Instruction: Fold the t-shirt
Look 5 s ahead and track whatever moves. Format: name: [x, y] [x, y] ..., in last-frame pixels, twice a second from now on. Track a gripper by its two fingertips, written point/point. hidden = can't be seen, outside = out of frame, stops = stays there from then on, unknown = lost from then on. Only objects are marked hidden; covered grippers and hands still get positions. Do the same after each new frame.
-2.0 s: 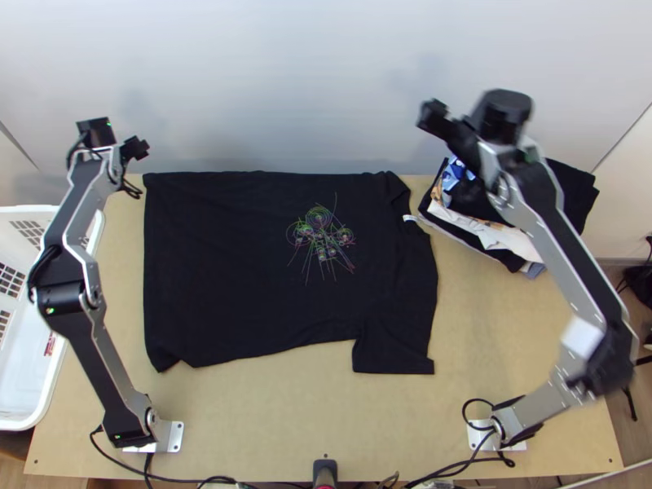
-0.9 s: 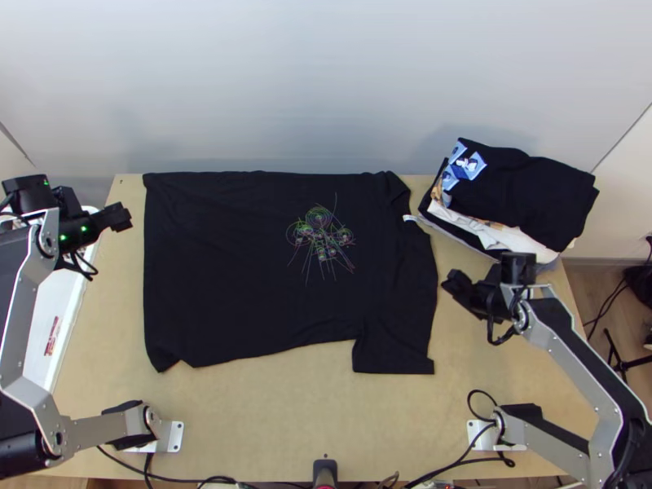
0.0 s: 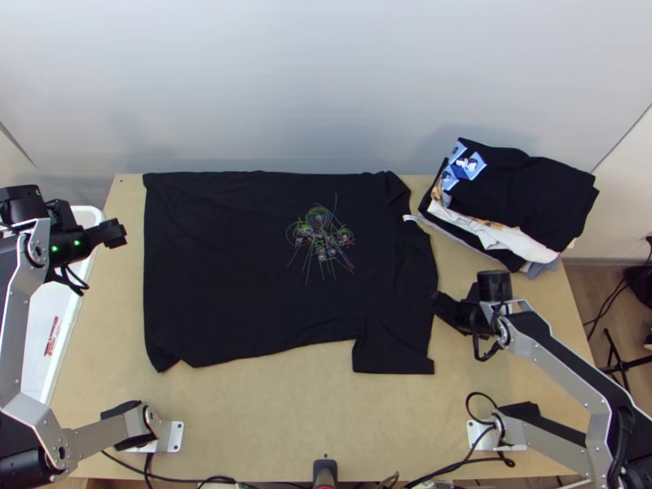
black t-shirt: [287, 265] [287, 265] [287, 265] [287, 265] [287, 265] [287, 265] [287, 265] [287, 265] [289, 264] [286, 232] [291, 170]
robot's left gripper: [87, 246]/[124, 234] [86, 251]/[124, 240] [85, 253]/[122, 242] [87, 256]/[124, 245] [124, 316]/[157, 322] [130, 359]/[153, 380] [139, 356]/[160, 380] [150, 362]/[167, 380] [169, 364]/[169, 364] [161, 272]/[161, 272] [121, 158]/[121, 158]
robot's right gripper: [428, 307]/[438, 315] [415, 312]/[426, 319] [422, 319]/[433, 327] [416, 328]/[428, 334] [420, 326]/[421, 326] [422, 323]/[422, 323] [422, 324]/[422, 324] [422, 325]/[422, 325] [426, 321]/[426, 321] [448, 243]/[448, 243] [500, 113]/[500, 113]

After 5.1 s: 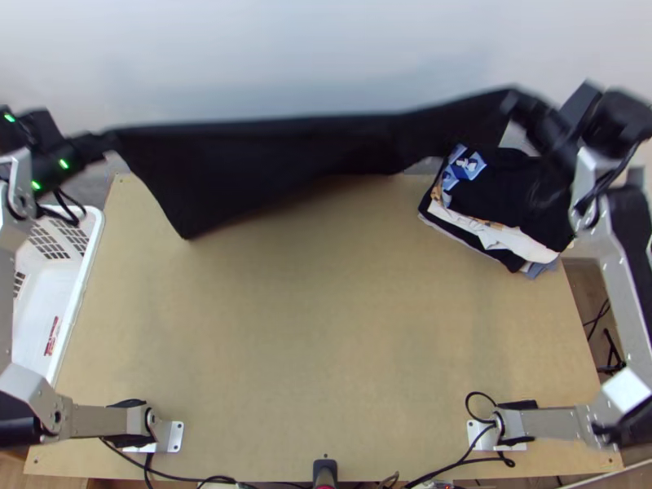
black t-shirt: [292, 157] [295, 134] [311, 106] [330, 199] [334, 311] [321, 350] [314, 338] [307, 329] [302, 319] [297, 307] [294, 302]
robot's left gripper: [107, 135]/[107, 135] [72, 81]/[72, 81] outside outside outside [108, 245]/[108, 245] [141, 227]/[141, 227] [149, 215]/[149, 215] [149, 210]/[149, 210] [150, 199]/[150, 199] [153, 193]/[153, 193]
robot's right gripper: [513, 83]/[513, 83] [530, 18]/[530, 18] outside outside outside [522, 199]/[522, 199] [470, 207]/[470, 207] [450, 205]/[450, 205] [440, 189]/[440, 189] [432, 176]/[432, 176] [422, 172]/[422, 172]

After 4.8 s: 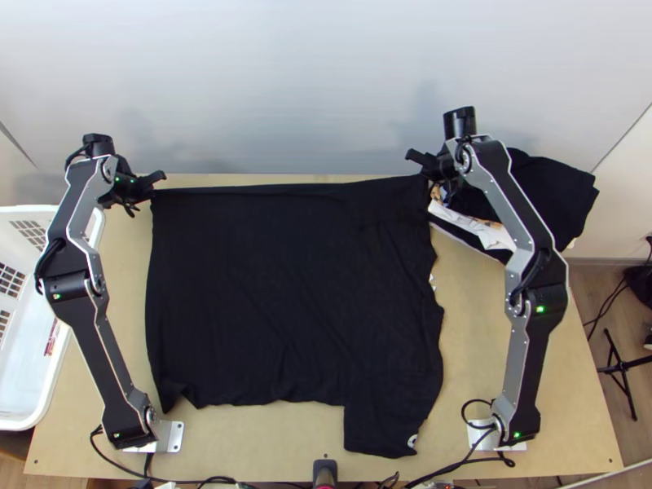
black t-shirt: [294, 302] [294, 303] [294, 309] [294, 316] [294, 321] stops
robot's left gripper: [152, 195]/[152, 195] [154, 204]/[154, 204] [149, 216]/[149, 216] [153, 226]/[153, 226] [159, 243]/[159, 243] [156, 257]/[156, 257] [154, 266]/[158, 265] [125, 267]/[154, 259] [137, 319]/[159, 335] [157, 350]/[164, 383] [171, 368]/[176, 397]
robot's right gripper: [425, 174]/[425, 174] [423, 177]/[423, 177] [425, 199]/[425, 199] [428, 221]/[428, 221] [429, 242]/[429, 242] [428, 263]/[428, 263] [424, 269]/[435, 273] [421, 263]/[454, 274] [426, 269]/[460, 279] [411, 324]/[446, 325] [412, 332]/[448, 334]

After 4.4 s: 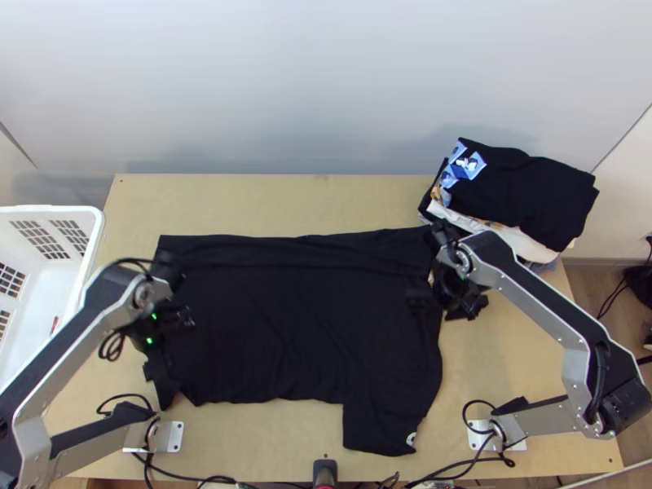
robot's left gripper: [153, 346]/[162, 377] [171, 363]/[176, 394] [168, 379]/[173, 408] [173, 381]/[178, 410] [171, 385]/[175, 406] [174, 394]/[174, 394] [175, 393]/[175, 393] [175, 393]/[175, 393] [175, 392]/[175, 392] [178, 384]/[178, 384] [173, 360]/[173, 360]
robot's right gripper: [411, 318]/[447, 320] [411, 331]/[447, 333] [414, 332]/[449, 333] [414, 331]/[450, 332] [417, 331]/[451, 333] [422, 371]/[461, 368] [422, 386]/[439, 384] [427, 404]/[445, 402] [418, 404]/[434, 402] [423, 397]/[424, 397] [432, 369]/[432, 369]

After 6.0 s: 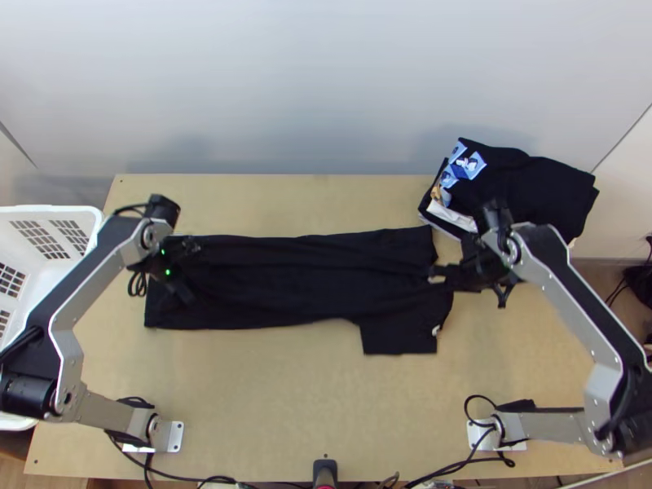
black t-shirt: [301, 284] [300, 272] [297, 270] stops
robot's left gripper: [181, 286]/[181, 286] [177, 258]/[177, 258] [180, 245]/[180, 245] [181, 246]/[181, 246] [179, 252]/[179, 252] [180, 253]/[180, 253] [165, 237]/[185, 245] [151, 228]/[180, 240] [158, 259]/[182, 275] [165, 255]/[179, 266] [160, 250]/[161, 251]
robot's right gripper: [442, 288]/[442, 288] [440, 256]/[440, 256] [427, 245]/[427, 245] [418, 231]/[418, 231] [414, 227]/[414, 227] [419, 220]/[419, 220] [414, 204]/[448, 211] [424, 207]/[461, 215] [429, 205]/[466, 214] [429, 208]/[466, 218] [429, 211]/[466, 221]

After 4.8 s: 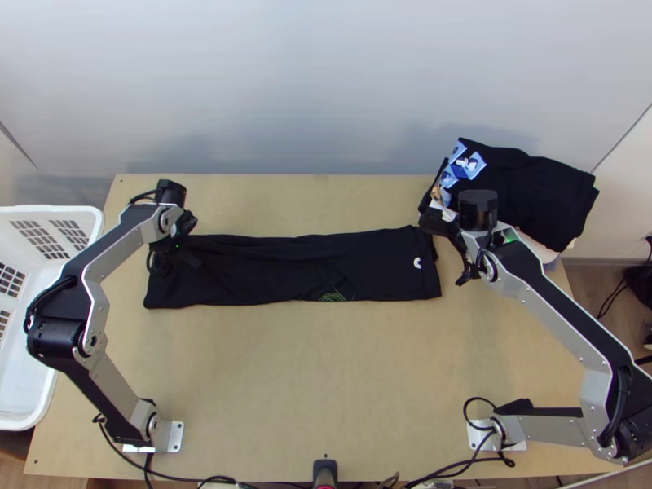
black t-shirt: [294, 268] [292, 268] [292, 268] [292, 268] [292, 268] [292, 268] [267, 264] [257, 261] [278, 259] [300, 257] [306, 259]
robot's left gripper: [169, 253]/[170, 254] [151, 249]/[153, 250] [140, 228]/[169, 228] [130, 262]/[150, 249] [142, 277]/[160, 268] [157, 274]/[175, 267] [177, 254]/[177, 254] [120, 229]/[121, 229] [208, 204]/[208, 204] [288, 211]/[289, 211] [323, 226]/[323, 226]
robot's right gripper: [430, 211]/[466, 220] [424, 213]/[461, 222] [419, 219]/[456, 226] [417, 221]/[454, 227] [414, 220]/[451, 225] [414, 221]/[450, 227] [414, 221]/[451, 226] [416, 224]/[452, 230] [430, 219]/[467, 227] [446, 221]/[482, 231] [453, 221]/[489, 233]

